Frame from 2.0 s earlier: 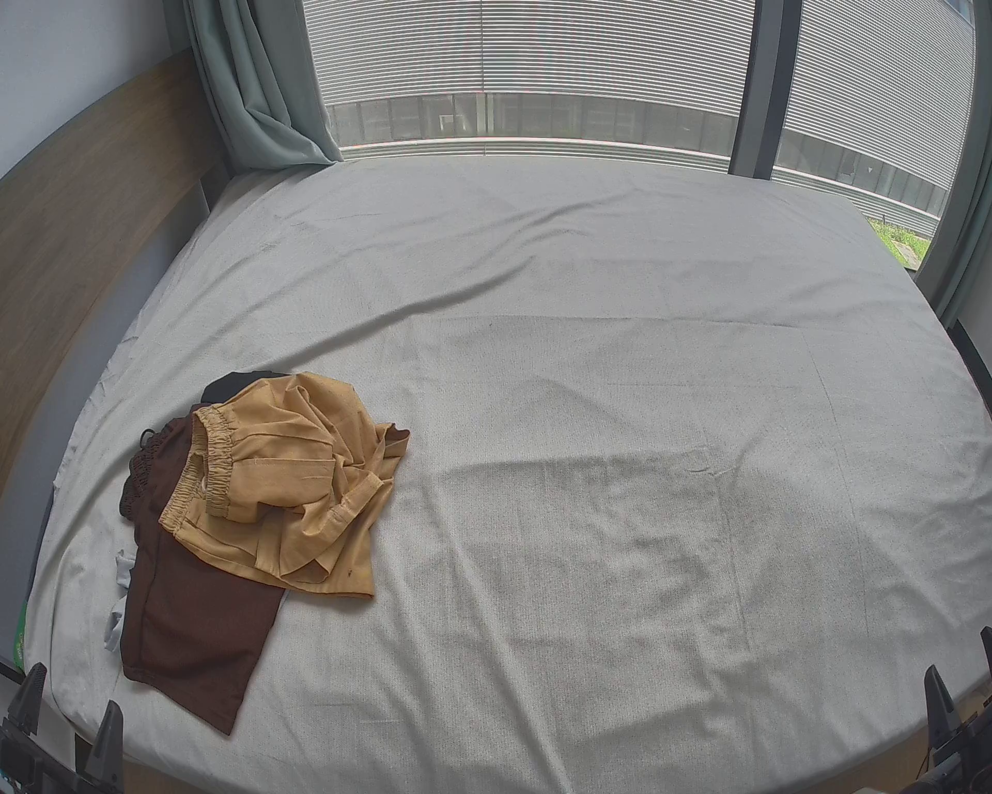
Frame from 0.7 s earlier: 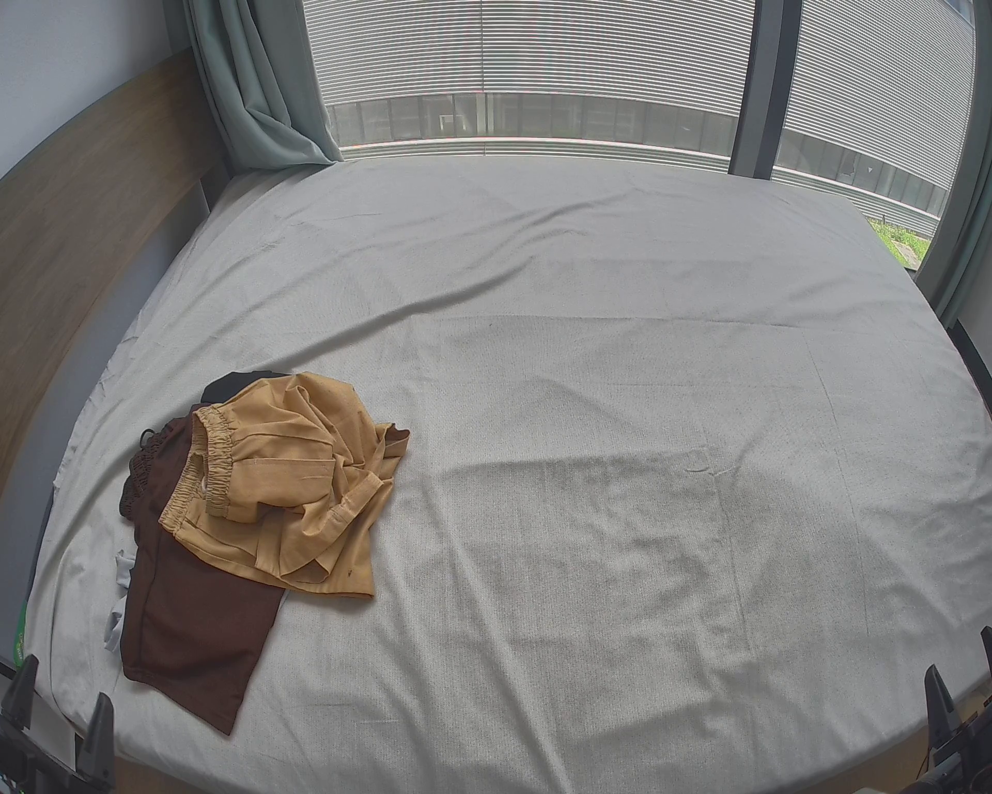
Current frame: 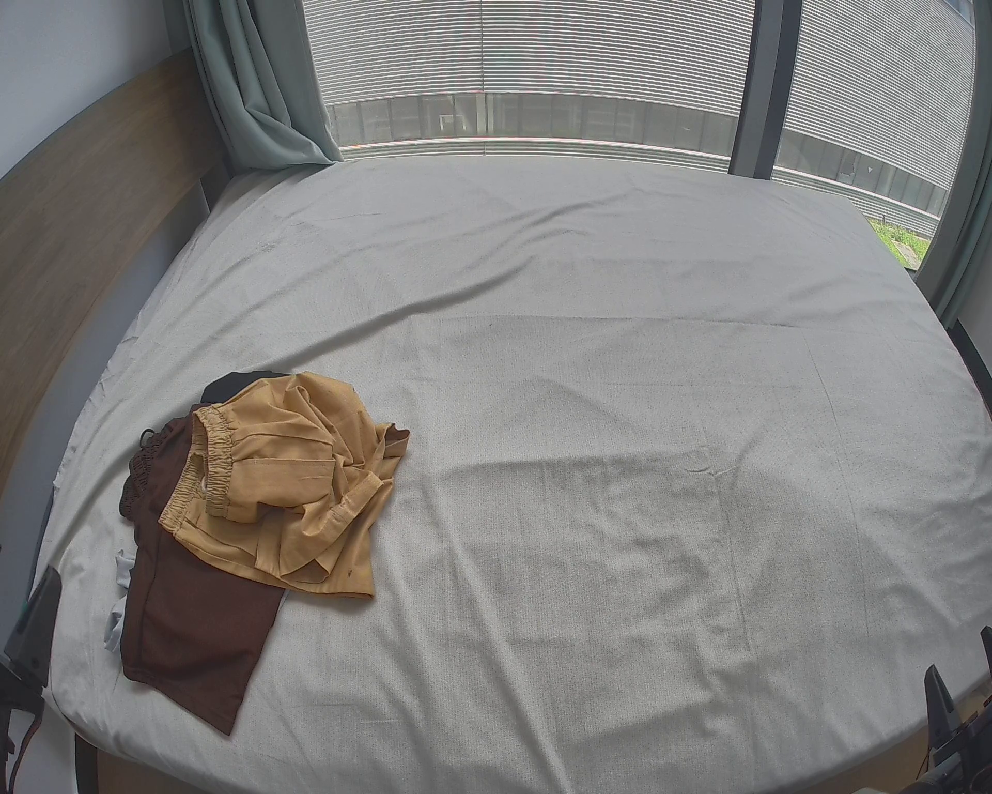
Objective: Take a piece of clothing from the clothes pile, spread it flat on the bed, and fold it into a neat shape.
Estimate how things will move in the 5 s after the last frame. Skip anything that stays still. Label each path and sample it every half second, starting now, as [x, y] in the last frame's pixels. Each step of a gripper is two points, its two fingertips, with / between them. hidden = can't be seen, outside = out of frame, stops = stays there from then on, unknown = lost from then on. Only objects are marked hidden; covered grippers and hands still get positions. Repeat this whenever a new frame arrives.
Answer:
robot's left gripper: [1, 544]/[56, 573] [74, 548]/[120, 571] [94, 509]/[141, 518] [105, 496]/[150, 496] [135, 477]/[180, 472] [156, 461]/[200, 451] [174, 450]/[218, 438] [200, 459]/[244, 449] [222, 459]/[265, 449] [238, 452]/[281, 442] [257, 450]/[267, 448]

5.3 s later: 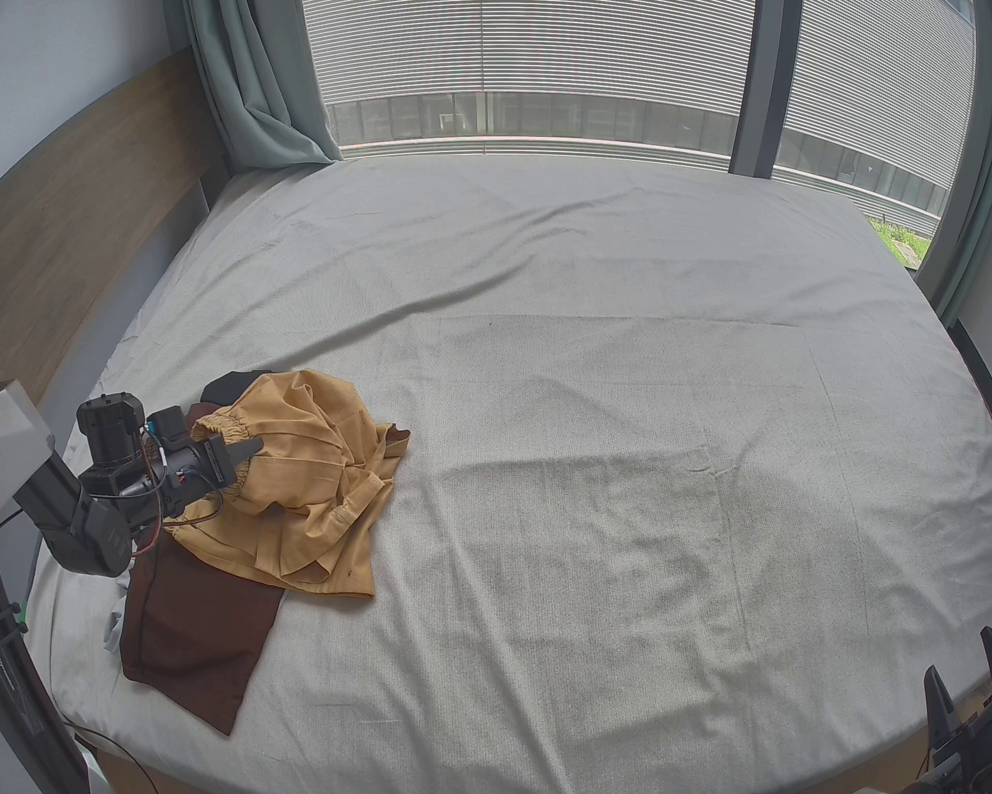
tan drawstring shorts: [291, 482] [291, 481] [291, 479] [292, 477] [292, 475] [293, 473] [297, 469] [305, 466] [314, 466] [327, 472] [346, 475]
robot's left gripper: [260, 445]/[262, 444] [251, 439]/[253, 438] [245, 438]/[248, 437] [243, 440]/[246, 439] [246, 429]/[248, 427] [261, 383]/[263, 380] [269, 353]/[271, 349] [282, 343]/[284, 339] [305, 339]/[307, 334] [331, 347]/[332, 342] [358, 345]/[360, 340]

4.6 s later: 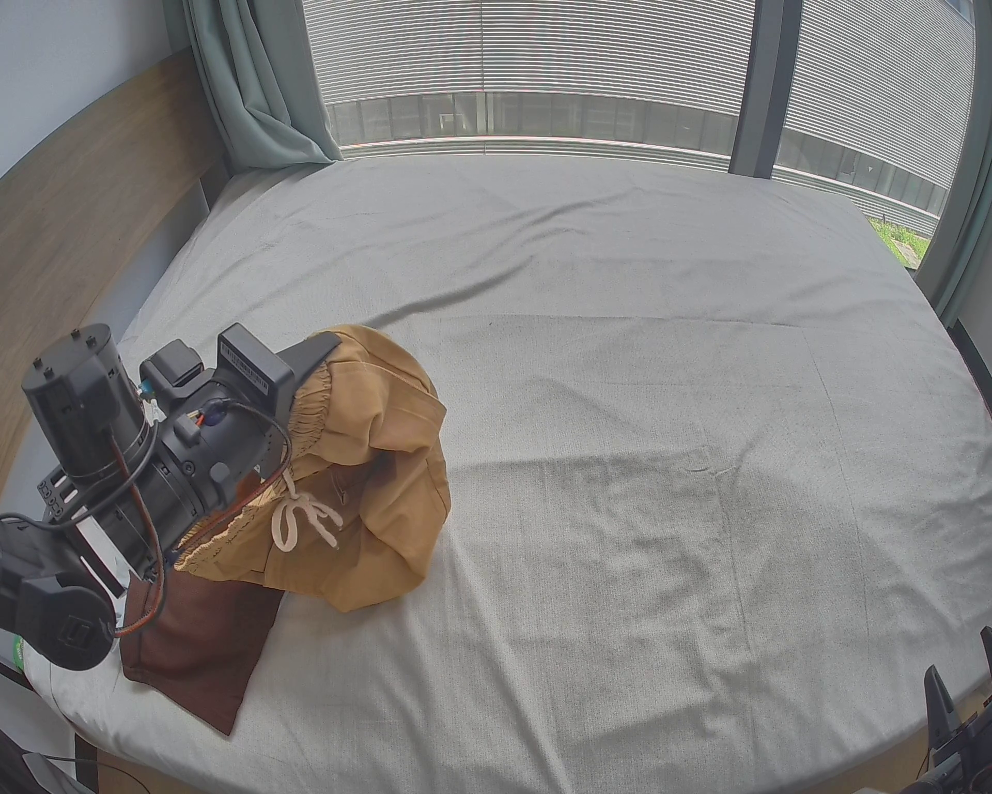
tan drawstring shorts: [330, 473] [350, 476] [394, 484] [449, 506] [511, 530] [624, 556] [648, 535] [599, 534] [569, 556] [545, 569] [521, 577]
robot's left gripper: [334, 349]/[336, 343] [364, 345]/[366, 339] [422, 343]/[424, 337] [531, 384]/[534, 379] [645, 416]/[649, 410] [781, 392]/[786, 386] [759, 264]/[762, 254] [604, 357]/[607, 350] [512, 432]/[515, 428] [428, 487]/[431, 486] [374, 501]/[376, 500]

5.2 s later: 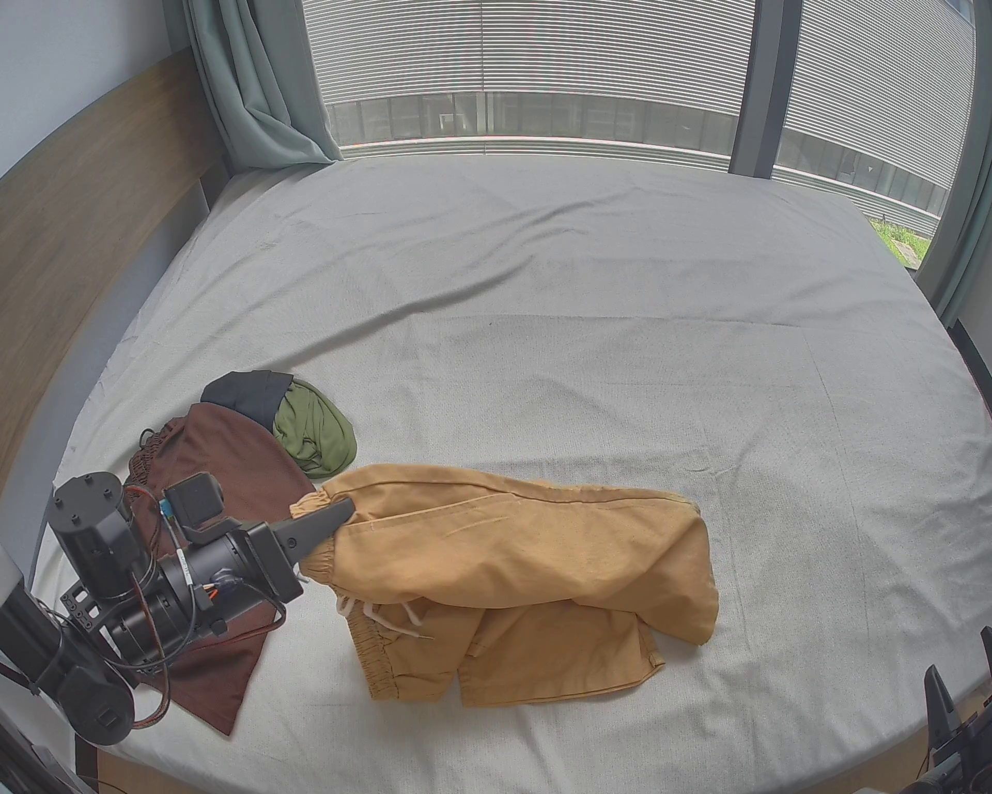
tan drawstring shorts: [513, 578] [498, 584] stops
robot's left gripper: [347, 508]/[350, 508] [304, 514]/[307, 516] [300, 515]/[303, 517] [300, 515]/[303, 516] [298, 511]/[301, 512] [305, 509]/[308, 511] [324, 503]/[328, 504] [326, 506]/[330, 508] stops
robot's right gripper: [932, 667]/[984, 629] [932, 667]/[984, 629] [932, 667]/[984, 629] [935, 664]/[987, 625] [990, 578]/outside [906, 576]/[953, 544] [871, 546]/[912, 512] [825, 536]/[862, 523] [779, 547]/[820, 545] [744, 555]/[784, 562] [730, 572]/[767, 580]

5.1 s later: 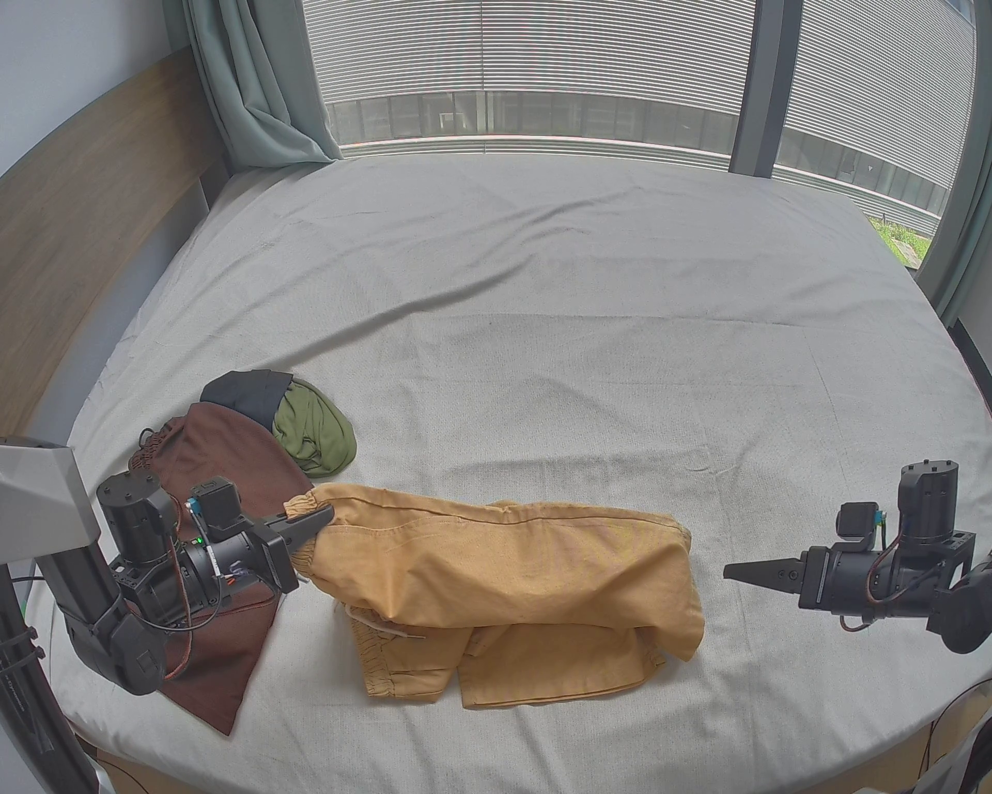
robot's right gripper: [727, 569]/[763, 577] [706, 555]/[737, 573] [686, 558]/[714, 580] [666, 576]/[694, 599] [669, 558]/[695, 581] [675, 570]/[695, 588] [671, 618]/[672, 618] [656, 697]/[657, 696] [645, 676]/[676, 668] [656, 625]/[688, 623] [651, 622]/[683, 618]

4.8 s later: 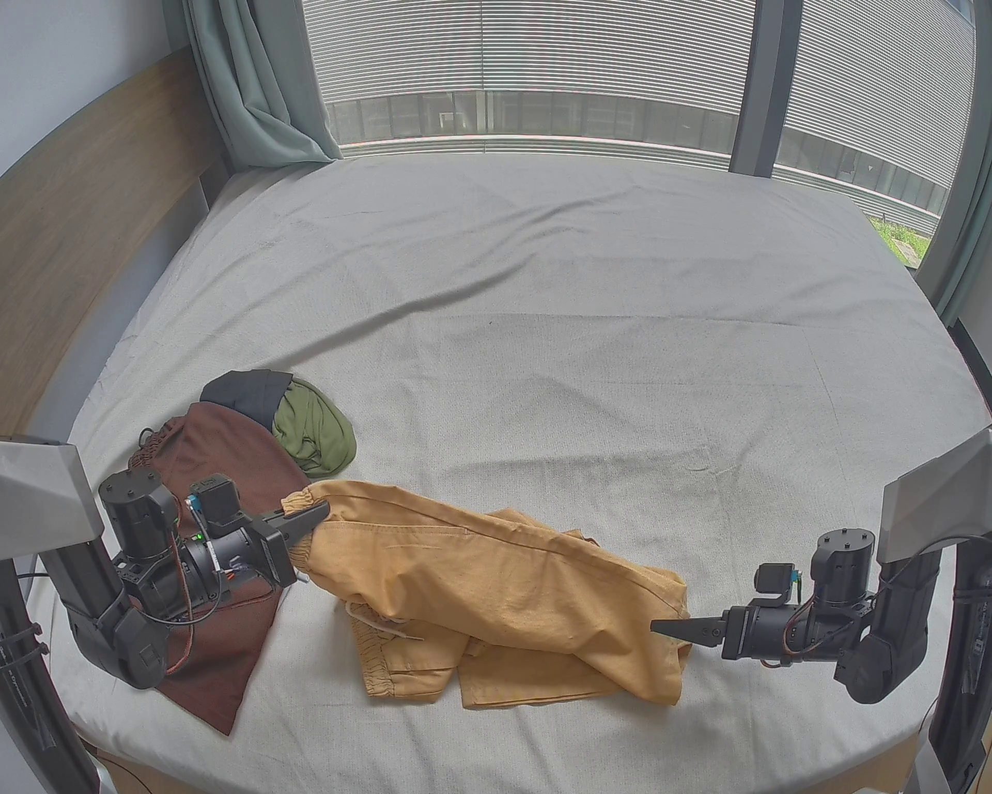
tan drawstring shorts: [490, 597] [491, 597] [491, 597] [494, 595] [495, 594] [496, 593] [497, 590] [500, 583] [502, 567] [502, 551] [503, 540]
robot's left gripper: [325, 507]/[328, 509] [325, 507]/[329, 509] [325, 507]/[328, 509] [325, 506]/[328, 508] [325, 505]/[328, 507] [325, 506]/[328, 507] [325, 507]/[329, 509] [325, 495]/[328, 496] [321, 467]/[324, 469] [317, 445]/[320, 446] [310, 415]/[313, 415]
robot's right gripper: [653, 623]/[685, 620] [653, 620]/[684, 616] [644, 620]/[676, 617] [650, 603]/[681, 598] [654, 596]/[682, 593] [638, 586]/[665, 584] [655, 580]/[656, 580] [669, 554]/[670, 554] [685, 522]/[686, 522] [693, 510]/[694, 510] [701, 492]/[702, 492]

